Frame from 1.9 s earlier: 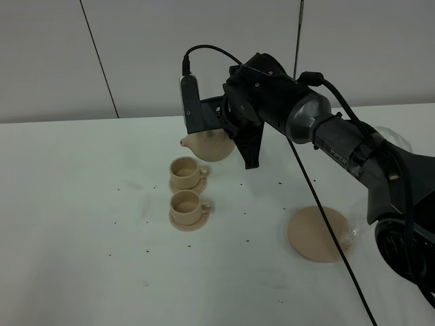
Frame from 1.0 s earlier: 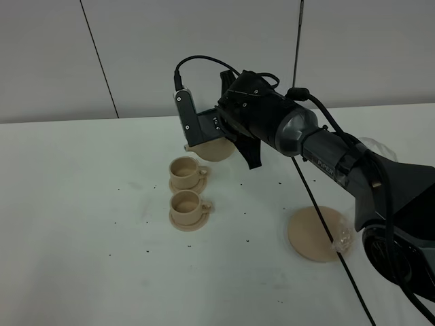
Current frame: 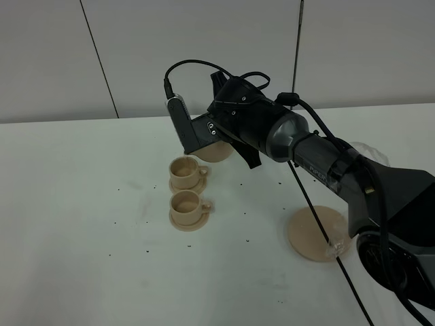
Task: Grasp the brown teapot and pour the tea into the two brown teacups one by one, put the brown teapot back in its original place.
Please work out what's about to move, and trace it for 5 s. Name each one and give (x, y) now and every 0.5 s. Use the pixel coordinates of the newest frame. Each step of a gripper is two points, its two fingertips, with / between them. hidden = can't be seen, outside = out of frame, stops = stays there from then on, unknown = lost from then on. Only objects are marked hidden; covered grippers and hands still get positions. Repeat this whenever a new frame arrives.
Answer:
brown teapot: (213, 141) (211, 142) (211, 143) (211, 142) (210, 142) (209, 140) (209, 139) (207, 139) stops
black robot gripper: (239, 138)/(238, 131) (236, 137)/(235, 130) (236, 137)/(235, 130) (235, 135)/(234, 129) (234, 134)/(232, 127) (232, 131)/(231, 125) (231, 130)/(230, 123) (229, 128)/(228, 122) (228, 127)/(227, 120) stops

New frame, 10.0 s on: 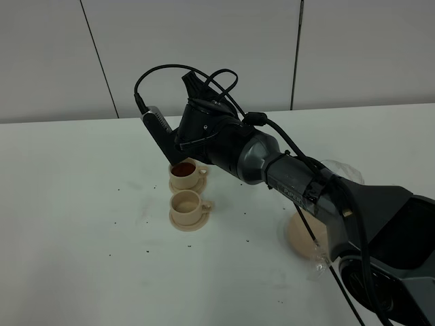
brown teapot: (203, 137) (205, 138) (207, 139) (209, 141) (207, 144) (206, 142) (206, 138) (211, 129) (214, 126) (222, 135) (221, 157)
black robot gripper: (225, 126)/(224, 120) (227, 128)/(226, 121) (230, 131)/(229, 124) (233, 135)/(232, 128) (233, 141)/(232, 134) (232, 143)/(232, 136) (232, 144)/(233, 136) (235, 139)/(237, 132) (235, 139)/(239, 132) (242, 149)/(246, 143) (242, 172)/(246, 166)

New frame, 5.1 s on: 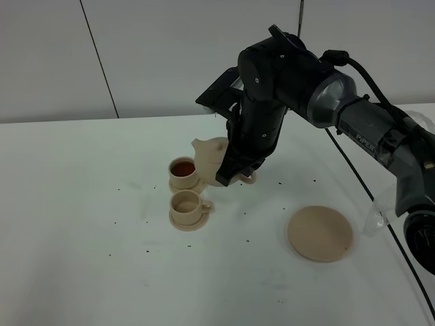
brown teapot: (220, 162) (226, 163) (226, 163) (231, 171) (237, 206) (238, 206) (225, 193) (221, 186) (216, 185) stops
black robot gripper: (241, 176)/(245, 170) (247, 177)/(251, 170) (247, 177)/(251, 170) (251, 185)/(255, 179) (260, 219)/(264, 213) (265, 213)/(267, 206) (255, 196)/(256, 188) (250, 184)/(249, 177) (244, 179)/(242, 171) (242, 177)/(241, 169) (240, 174)/(239, 167)

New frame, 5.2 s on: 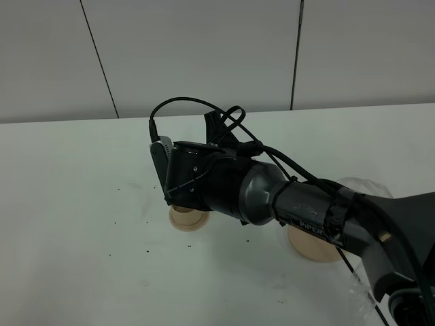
brown teapot: (213, 183) (212, 181) (211, 179) (211, 177) (210, 176) (208, 176) (207, 175) (205, 172) (205, 170) stops
black robot gripper: (239, 173)/(238, 166) (237, 170)/(236, 163) (236, 168)/(234, 162) (235, 166)/(232, 160) (234, 165)/(230, 160) (232, 164)/(228, 159) (230, 163)/(226, 157) (227, 158)/(222, 153) (226, 156)/(221, 151) stops

